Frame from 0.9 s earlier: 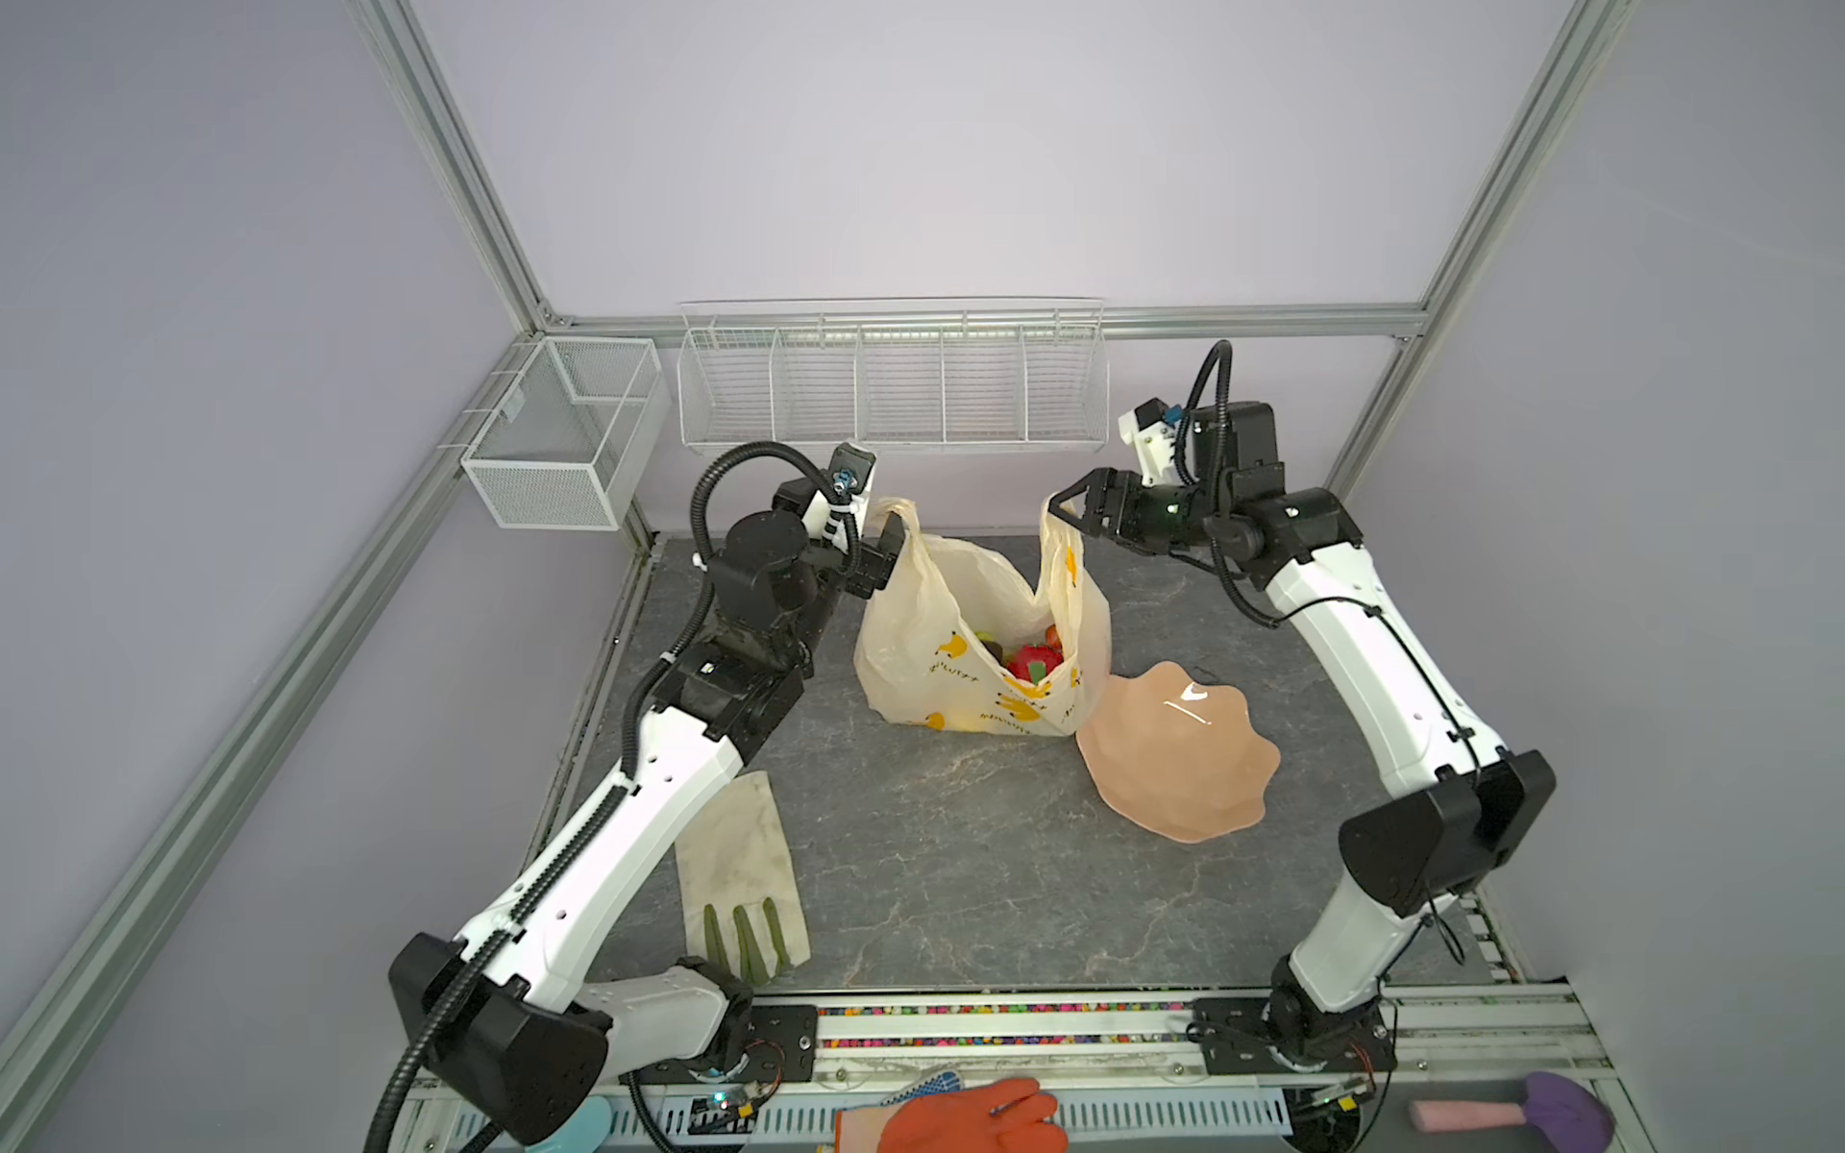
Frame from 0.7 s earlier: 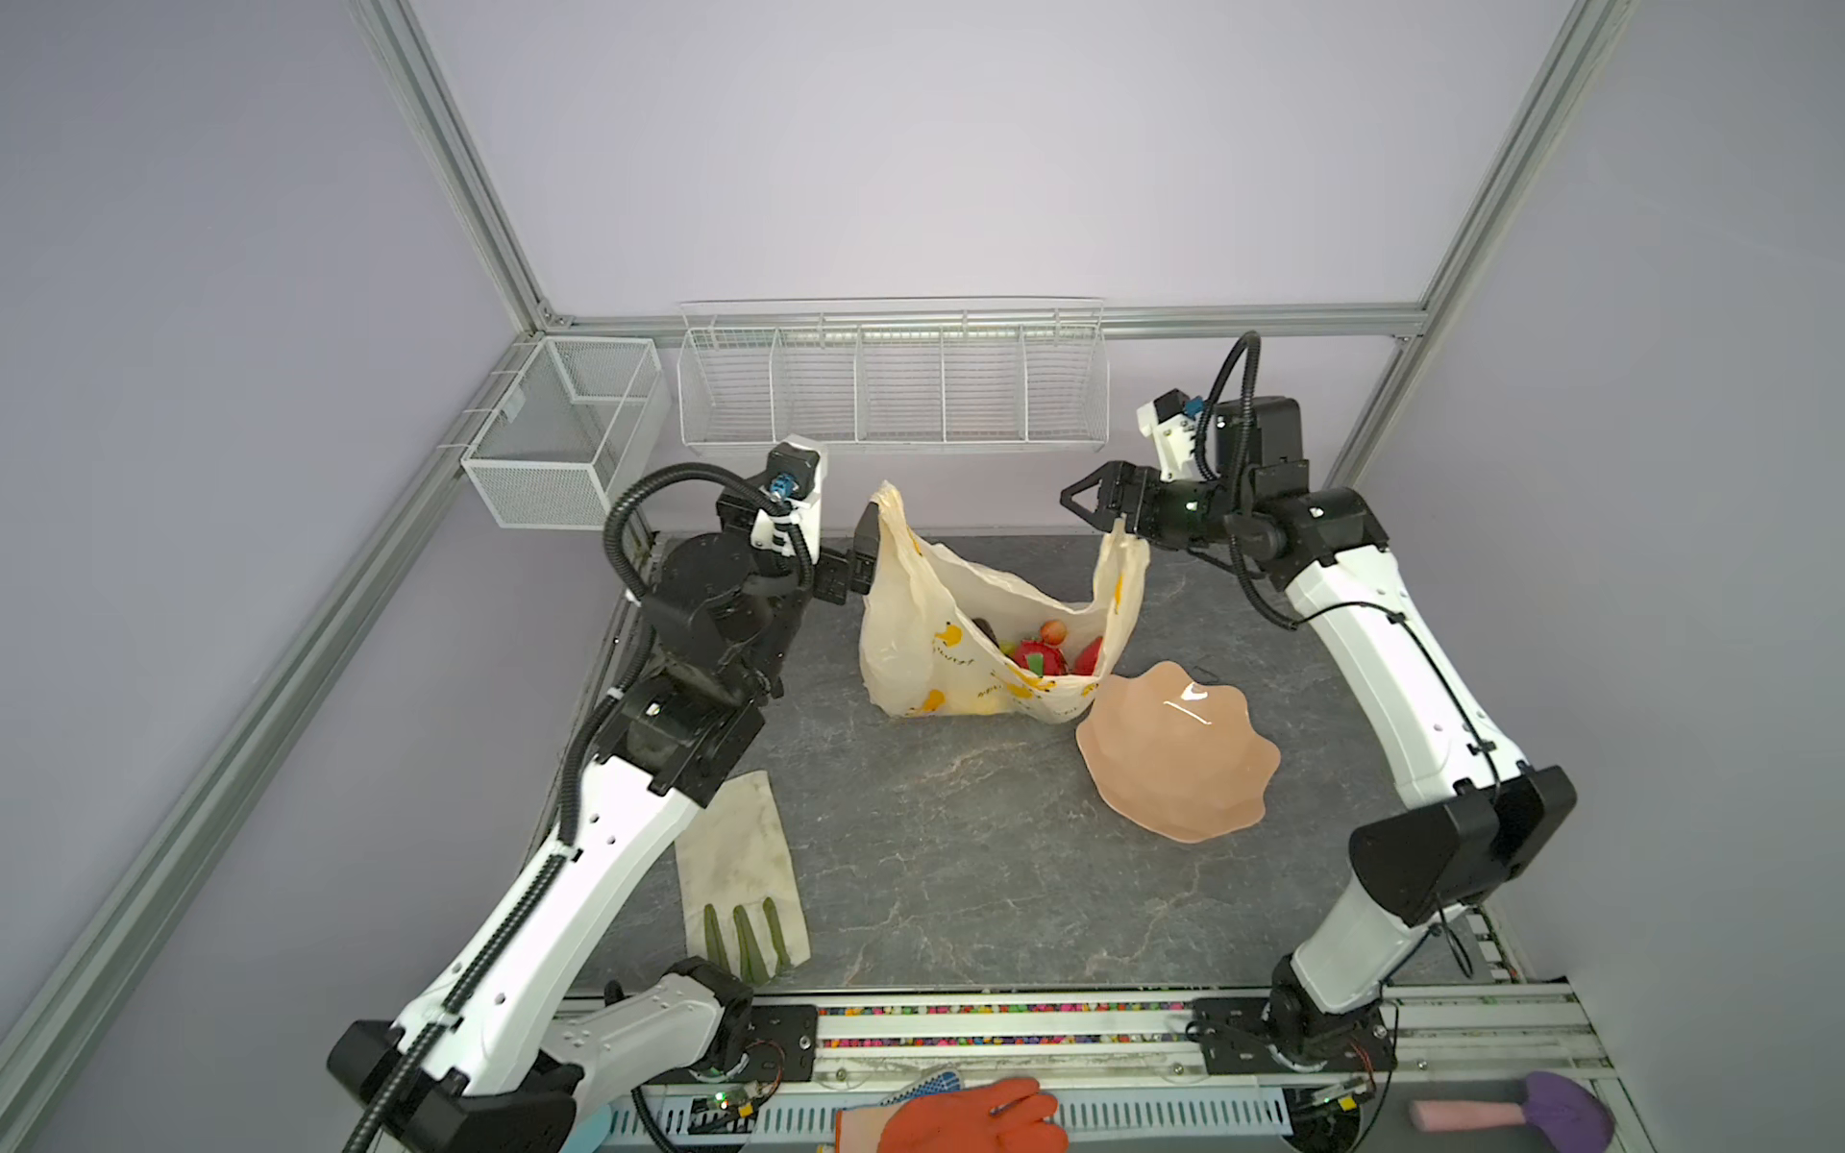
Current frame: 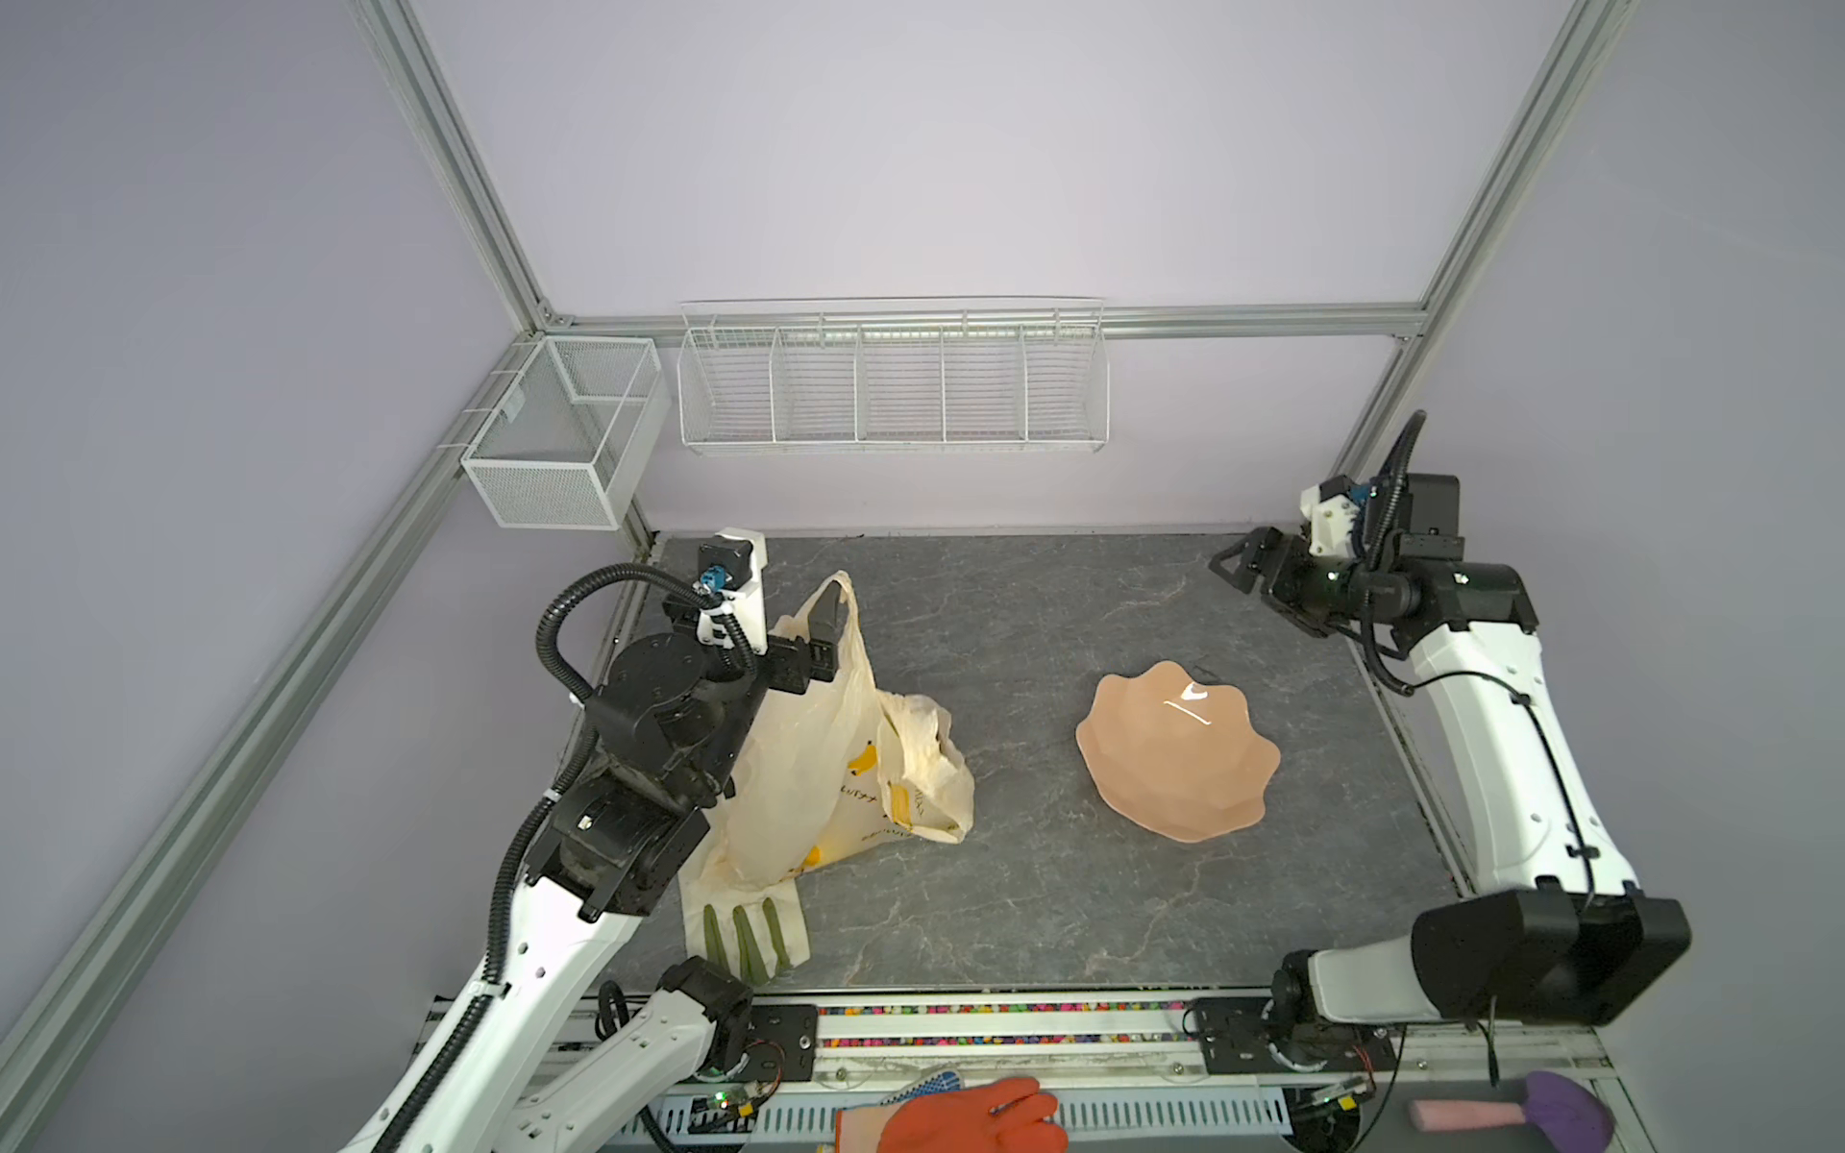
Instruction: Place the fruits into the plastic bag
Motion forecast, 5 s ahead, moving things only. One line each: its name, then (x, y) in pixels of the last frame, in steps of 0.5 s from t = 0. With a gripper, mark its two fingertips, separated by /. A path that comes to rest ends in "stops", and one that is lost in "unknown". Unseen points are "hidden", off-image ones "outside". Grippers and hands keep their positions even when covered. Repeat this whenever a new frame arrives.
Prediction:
cream plastic bag with yellow print: (833, 761) (862, 705) (907, 662) (961, 654) (980, 661) (978, 660) (977, 660) (960, 665) (946, 669) stops
peach scalloped plate: (1179, 752) (1179, 752) (1179, 752) (1179, 752) (1179, 752) (1179, 752) (1175, 750) (1142, 742) (1116, 735) stops
robot's left gripper: (738, 563)/(830, 583) (834, 549)/(834, 549) (933, 428)/(933, 428) (961, 466)/(961, 466) (916, 573)/(960, 597) (791, 683)/(855, 708) (744, 725)/(813, 741) (743, 732)/(811, 746) (743, 735)/(813, 748) (750, 720)/(835, 725) (671, 733)/(747, 713)
robot's right gripper: (1213, 565)/(1262, 597) (1249, 670)/(1301, 714) (1256, 672)/(1308, 715) (1249, 702)/(1300, 747) (1246, 710)/(1297, 753) (1238, 764)/(1295, 815) (1235, 789)/(1253, 808) (1196, 777)/(1202, 783) (1176, 745)/(1218, 784) (1259, 694)/(1313, 727) (1233, 721)/(1294, 735)

